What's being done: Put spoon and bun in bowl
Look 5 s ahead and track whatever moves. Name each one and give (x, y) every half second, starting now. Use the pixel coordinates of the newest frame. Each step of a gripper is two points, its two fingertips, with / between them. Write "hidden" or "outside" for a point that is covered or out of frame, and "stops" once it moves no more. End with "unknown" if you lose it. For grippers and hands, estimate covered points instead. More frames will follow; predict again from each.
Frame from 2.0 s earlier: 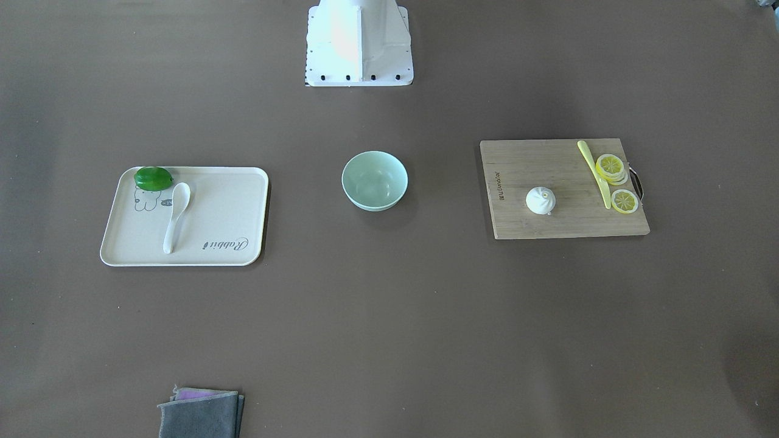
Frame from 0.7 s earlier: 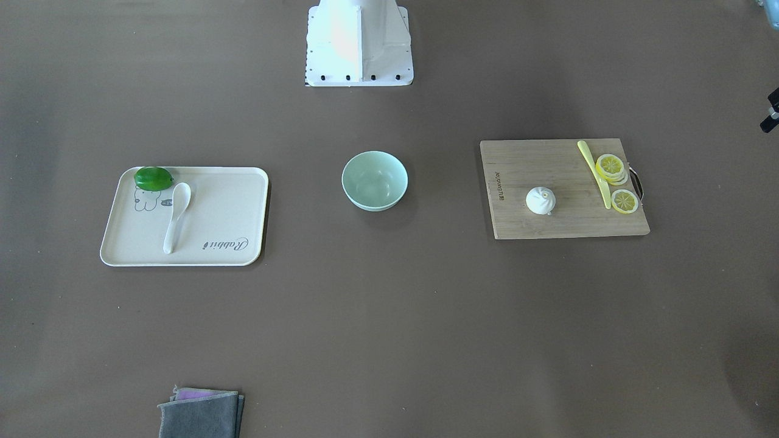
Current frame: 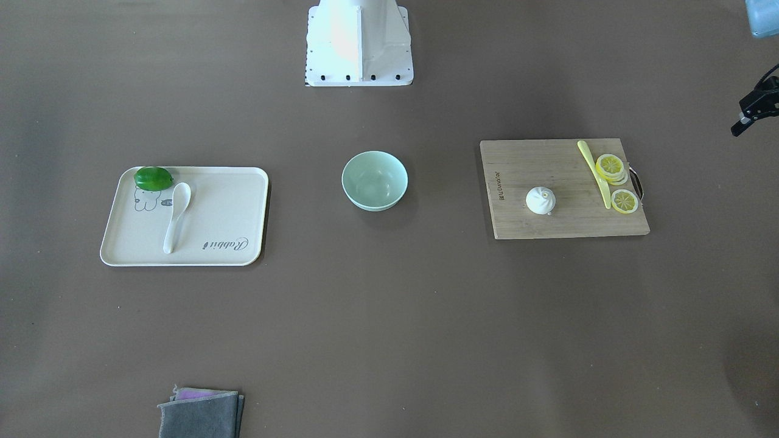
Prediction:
white ceramic spoon: (177, 215) (177, 215) (176, 215) (173, 215) (182, 214) (239, 206) (296, 199) (333, 194) (348, 194) (362, 194) (370, 193)
white steamed bun: (540, 201) (540, 201) (540, 201) (540, 201) (540, 201) (540, 201) (540, 201) (540, 201) (540, 201) (540, 201) (510, 196)
robot's left gripper: outside/(736, 134) (770, 149)/(725, 134) (732, 161)/(689, 147) (716, 171)/(674, 155) (712, 173)/(669, 159) (664, 183)/(623, 175) (605, 194)/(564, 190) (593, 194)/(552, 190) (582, 192)/(542, 189) (563, 190)/(528, 187) (543, 192)/(536, 191)
robot's right gripper: outside (45, 214)/outside (157, 223)/(114, 231) (189, 224)/(161, 227) (178, 224)/(168, 225) (193, 223)/(190, 223) (278, 213)/(276, 213) (346, 196)/(344, 195) (361, 188)/(354, 185) (350, 186)/(321, 175) (324, 187)/(293, 174)

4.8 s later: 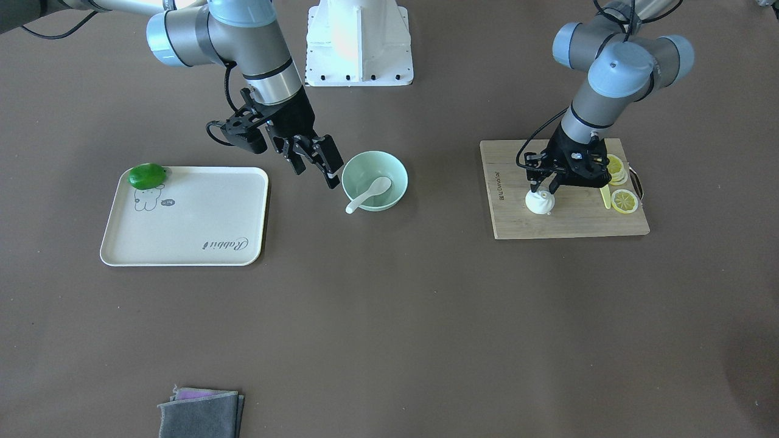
white steamed bun: (540, 201) (479, 191) (417, 182) (374, 176) (378, 177) stops
robot's left gripper: (554, 192)/(529, 190) (530, 188)/(528, 188) (440, 163)/(439, 163) (387, 151)/(373, 148) (471, 170)/(430, 162) (637, 184)/(594, 170) (774, 176)/(724, 162) outside/(772, 153) outside/(778, 141) outside/(776, 133) outside/(771, 131)
robot's right gripper: (336, 185)/(304, 173) (312, 190)/(280, 176) (235, 189)/(201, 176) (192, 196)/(157, 182) (135, 196)/(96, 184) outside outside outside outside outside outside

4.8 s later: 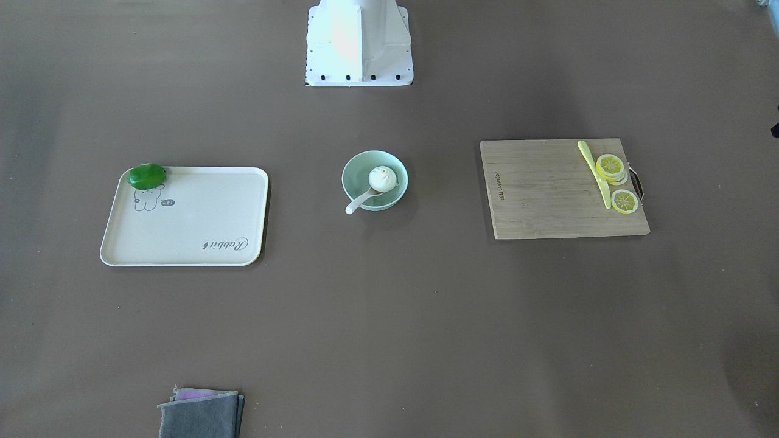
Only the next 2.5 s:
robot's left gripper: outside/(775, 134) outside/(769, 131) outside/(772, 139) outside/(774, 149) outside/(777, 160) outside

